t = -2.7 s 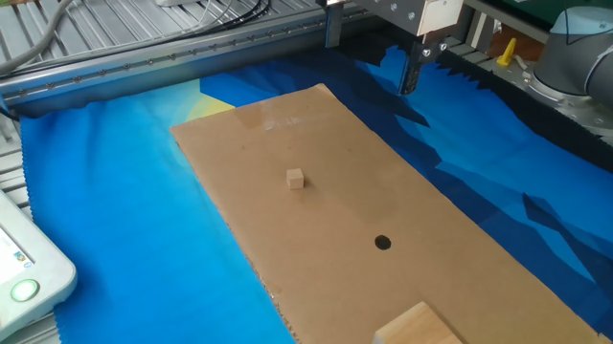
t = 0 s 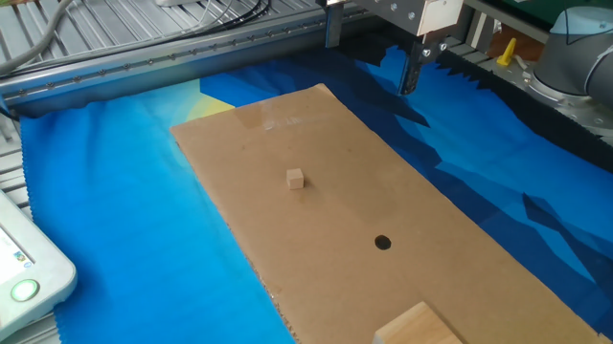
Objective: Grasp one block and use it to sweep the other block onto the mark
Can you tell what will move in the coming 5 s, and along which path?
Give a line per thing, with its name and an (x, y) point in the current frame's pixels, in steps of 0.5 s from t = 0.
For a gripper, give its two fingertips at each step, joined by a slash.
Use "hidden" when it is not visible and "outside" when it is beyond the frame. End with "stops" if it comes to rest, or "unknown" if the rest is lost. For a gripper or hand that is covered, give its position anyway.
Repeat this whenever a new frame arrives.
gripper: (404, 83)/(334, 40) (404, 83)/(334, 40) (404, 83)/(334, 40) (358, 68)/(353, 66) (348, 74)/(344, 71) stops

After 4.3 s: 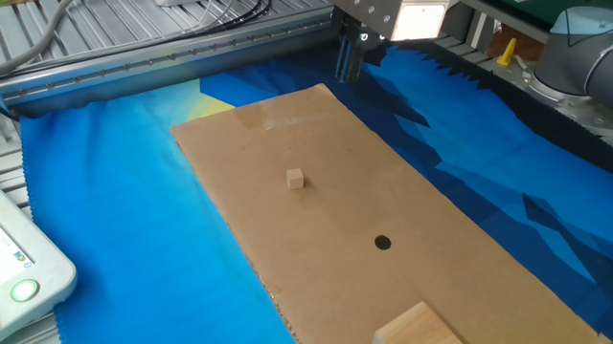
gripper: (347, 73)/(344, 70) (347, 73)/(343, 70) (346, 71)/(342, 68) (346, 70)/(342, 67) (352, 72)/(348, 69) (356, 74)/(352, 71) (368, 67)/(364, 64) (373, 68)/(369, 65) (369, 64)/(365, 61) (365, 59)/(361, 56) (336, 109)/(332, 105)

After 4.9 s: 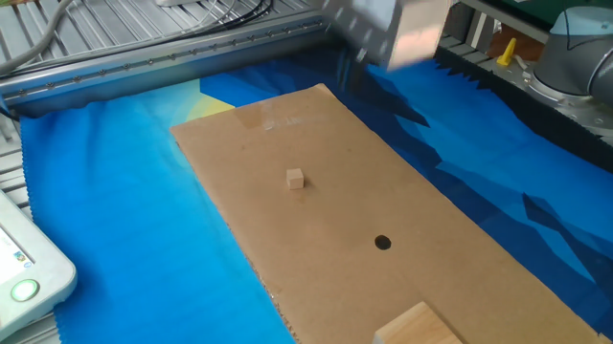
gripper: (350, 81)/(346, 77) (335, 176)/(330, 171) (402, 294)/(397, 288) (453, 335)/(446, 328) outside/(406, 305) outside/(381, 291) outside/(379, 296) outside/(386, 299) outside/(400, 310) outside/(412, 323) (425, 339)/(421, 332)

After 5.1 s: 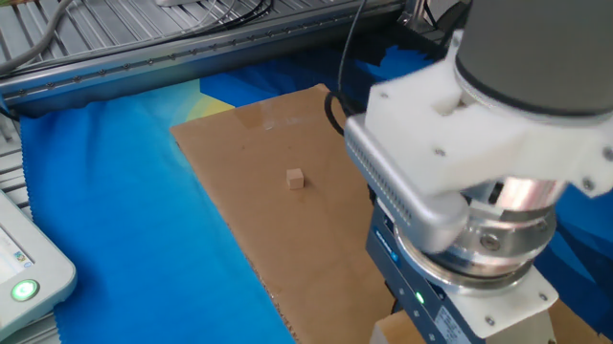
large wooden block: (414, 340) (381, 322) (312, 206) (287, 152) (306, 147) (291, 134) (273, 118) (264, 119) (256, 134) (261, 148) (265, 151)
gripper: (425, 339)/(421, 332) (401, 317)/(397, 310) (334, 218)/(331, 213) (292, 145)/(289, 141) (300, 131)/(296, 128) (324, 140)/(321, 138) (279, 108)/(276, 105) (266, 112)/(263, 109) (260, 123)/(258, 120) (262, 138)/(259, 135) (268, 141)/(266, 139)

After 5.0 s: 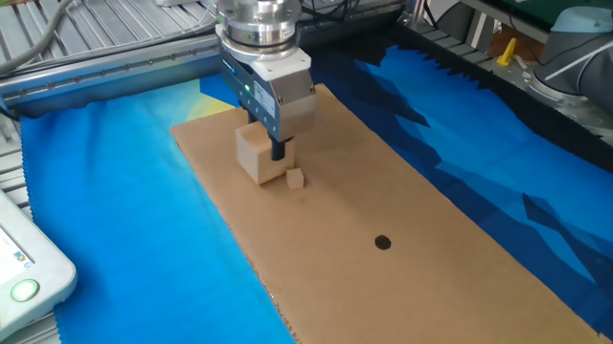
small wooden cube: (295, 179) (301, 184) (317, 193) (324, 197) (328, 202) (335, 207) (341, 212) (347, 217) (352, 221) stops
large wooden block: (265, 151) (279, 160) (303, 163) (304, 161) (305, 176) (301, 169) (311, 174) (326, 183) (312, 175) (291, 156) (273, 147)
gripper: (269, 142)/(266, 139) (283, 150)/(281, 148) (313, 157)/(310, 155) (308, 149)/(304, 146) (311, 166)/(308, 164) (307, 158)/(304, 156) (311, 164)/(308, 162) (331, 173)/(327, 170) (324, 168)/(321, 165) (294, 141)/(291, 138) (271, 138)/(268, 134)

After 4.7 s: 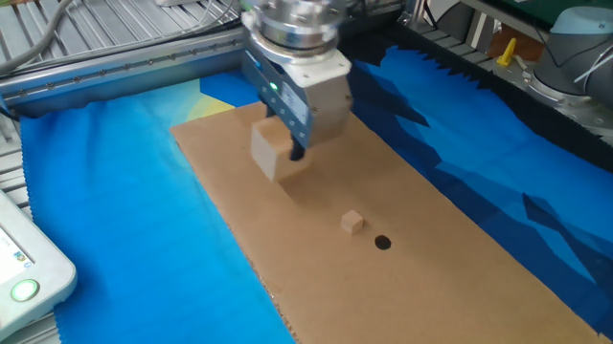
small wooden cube: (352, 222) (352, 222) (352, 222) (352, 222) (351, 219) (351, 218) (356, 219) (362, 219) (362, 218) (364, 220) (368, 226)
large wooden block: (282, 147) (267, 147) (259, 151) (294, 187) (308, 195) (312, 195) (319, 204) (323, 205) (329, 193) (339, 189) (345, 196)
gripper: (285, 137)/(282, 133) (266, 139)/(263, 136) (262, 142)/(259, 138) (301, 178)/(298, 174) (323, 188)/(319, 185) (316, 181)/(312, 177) (327, 194)/(323, 190) (329, 194)/(326, 191) (331, 176)/(328, 172) (346, 177)/(343, 173) (352, 186)/(349, 182)

